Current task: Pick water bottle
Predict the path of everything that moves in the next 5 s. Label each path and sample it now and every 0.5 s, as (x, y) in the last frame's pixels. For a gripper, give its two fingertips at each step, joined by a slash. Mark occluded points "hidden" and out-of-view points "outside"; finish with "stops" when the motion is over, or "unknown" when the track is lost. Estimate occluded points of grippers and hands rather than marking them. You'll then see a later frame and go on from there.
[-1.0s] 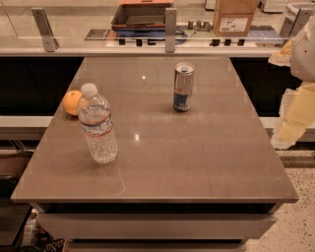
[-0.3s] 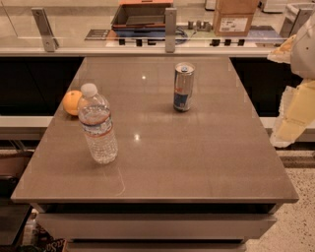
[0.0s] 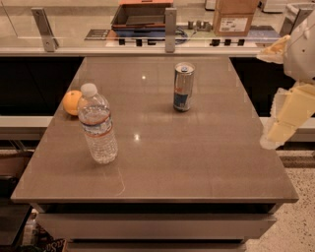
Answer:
robot gripper: (258, 57)/(266, 145) (230, 64)/(238, 155) (199, 75)/(205, 165) (172, 77)/(173, 155) (152, 74)/(148, 147) (139, 72)/(135, 145) (139, 74)/(135, 144) (134, 83)/(130, 148) (127, 90)/(122, 154) (116, 93)/(109, 156) (102, 96)/(95, 152)

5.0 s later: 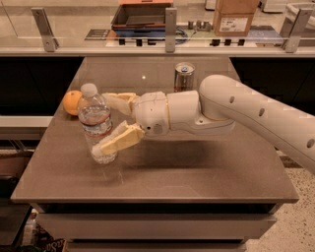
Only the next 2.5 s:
clear plastic water bottle: (98, 125) (97, 122) (95, 122) (92, 117) (87, 102) (84, 92)
robot gripper: (102, 96)/(95, 152) (98, 105)/(92, 140) (95, 108)/(89, 136) (92, 103)/(86, 132) (88, 89)/(81, 120) (85, 79)/(77, 111)

